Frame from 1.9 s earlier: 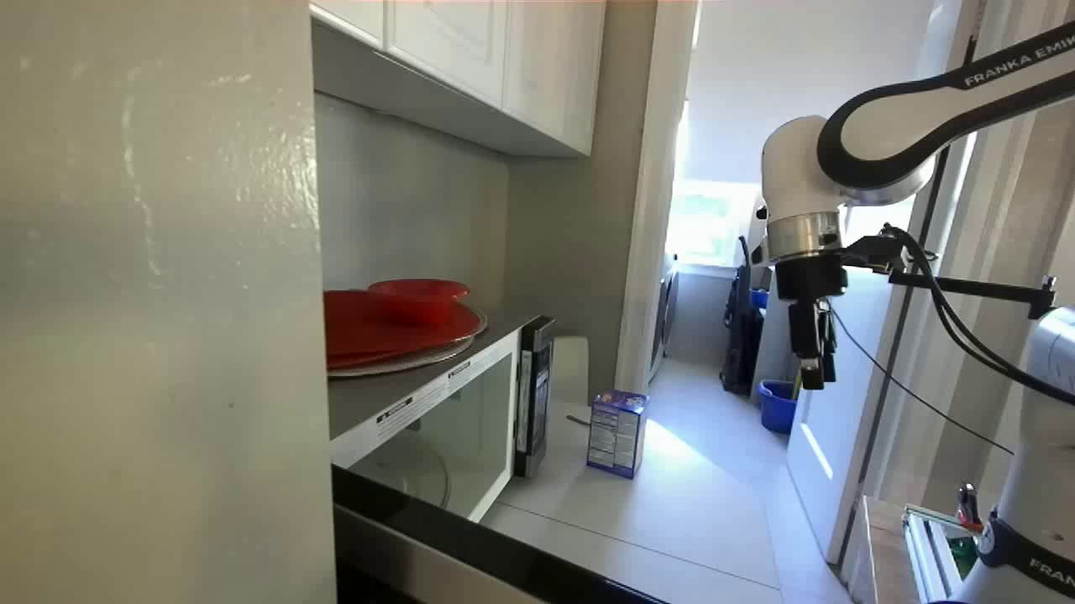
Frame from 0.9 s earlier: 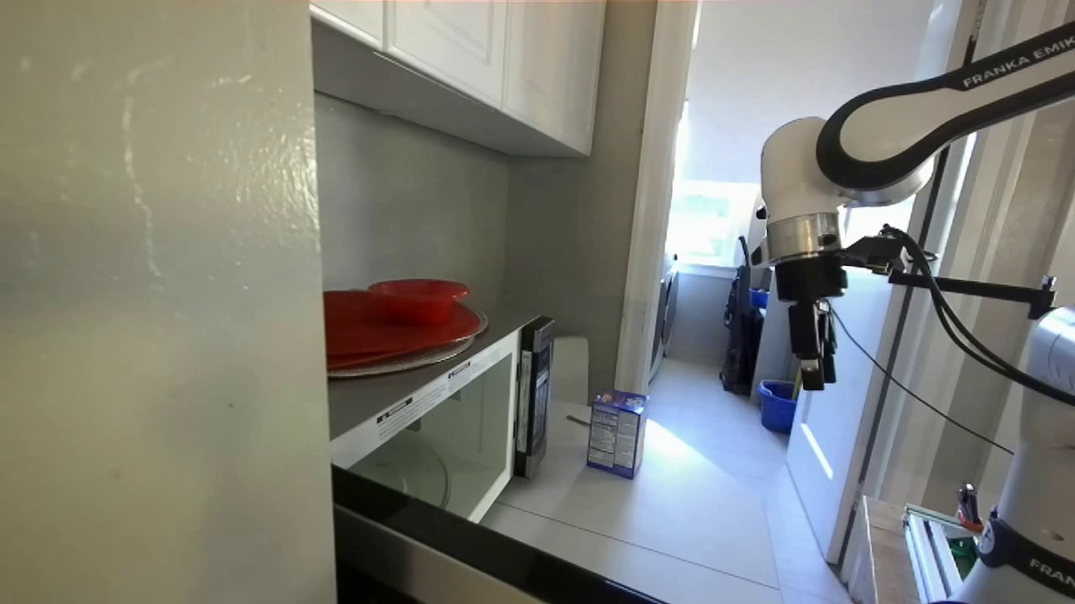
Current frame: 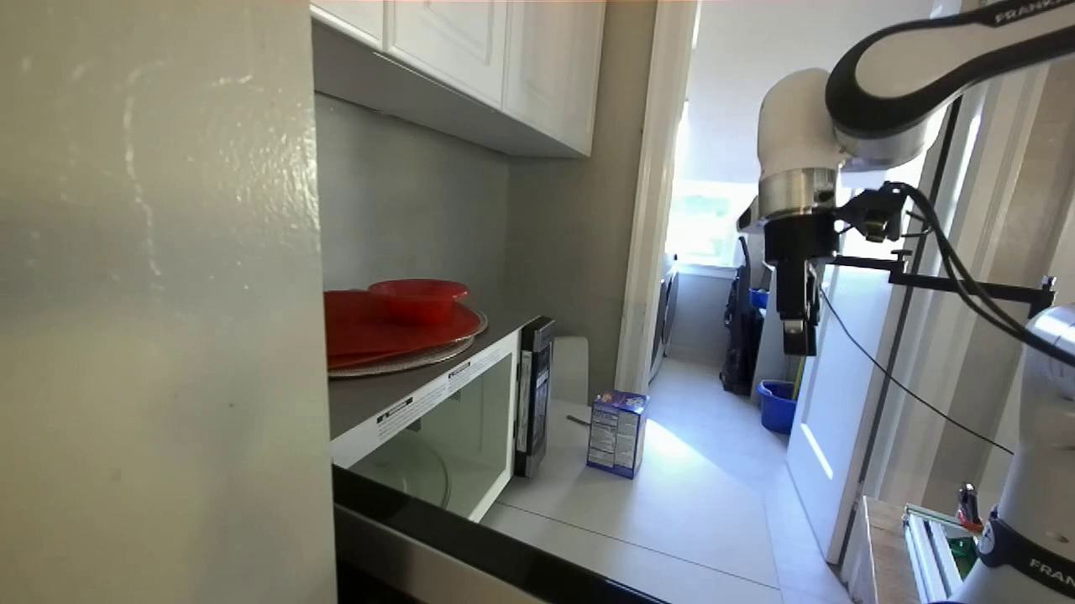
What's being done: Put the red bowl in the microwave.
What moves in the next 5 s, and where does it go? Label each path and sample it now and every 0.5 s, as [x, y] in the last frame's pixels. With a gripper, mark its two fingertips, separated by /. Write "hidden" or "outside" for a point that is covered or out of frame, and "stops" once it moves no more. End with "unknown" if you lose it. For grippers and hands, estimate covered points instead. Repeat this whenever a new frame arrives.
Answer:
gripper: [806, 356]/[795, 356] [772, 239]/[755, 199] [745, 222]/[723, 175] [715, 216]/[689, 166] [605, 195]/[568, 139] [528, 222]/[484, 175] [503, 255]/[458, 215] [499, 263]/[455, 226] [487, 275]/[445, 239] [473, 291]/[432, 257] [475, 295]/[434, 261]

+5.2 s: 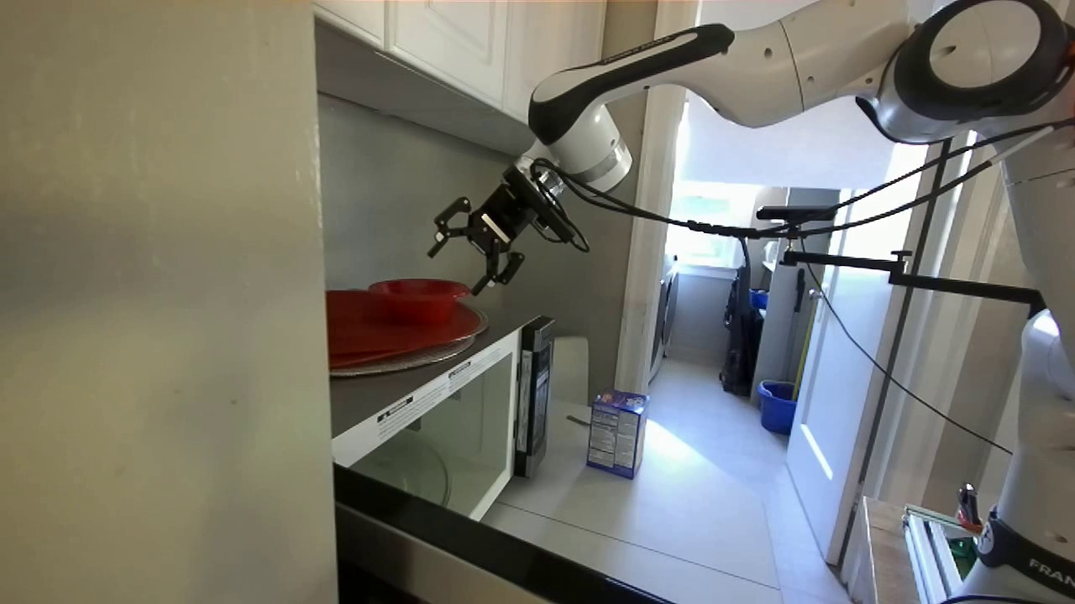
red bowl: [418, 300] [418, 300] [418, 300] [443, 302] [485, 306] [527, 310] [575, 324] [592, 345] [560, 377] [520, 407] [503, 426]
gripper: [473, 295]/[432, 261] [467, 294]/[442, 272] [466, 301]/[444, 282] [457, 298]/[451, 293] [474, 285]/[472, 284] [546, 301]/[545, 300] [595, 315]/[594, 314] [617, 330]/[616, 329] [573, 358]/[572, 357] [554, 398]/[552, 397] [535, 419]/[534, 418]

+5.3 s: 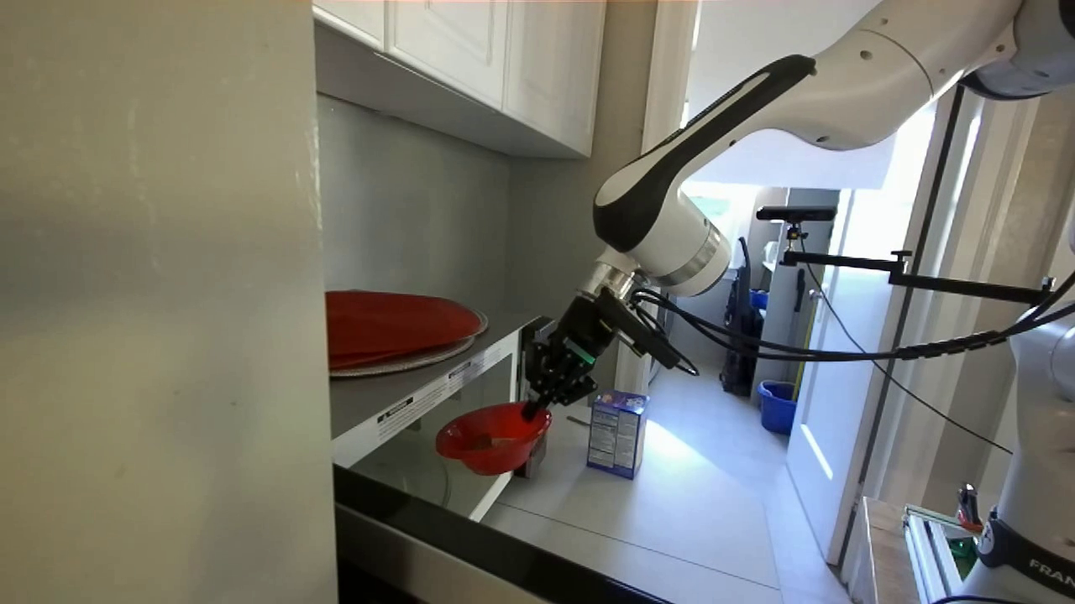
red bowl: [492, 438] [486, 463] [457, 466] [439, 468] [421, 471] [400, 477] stops
gripper: [531, 420]/[529, 419] [526, 448]/[524, 447] [502, 454]/[500, 453] [481, 457]/[479, 456] [468, 465]/[466, 464] [444, 465]/[443, 463] [456, 489]/[433, 472] [501, 509]/[457, 482] [529, 504]/[487, 477] [593, 498]/[554, 476] [673, 498]/[639, 489]

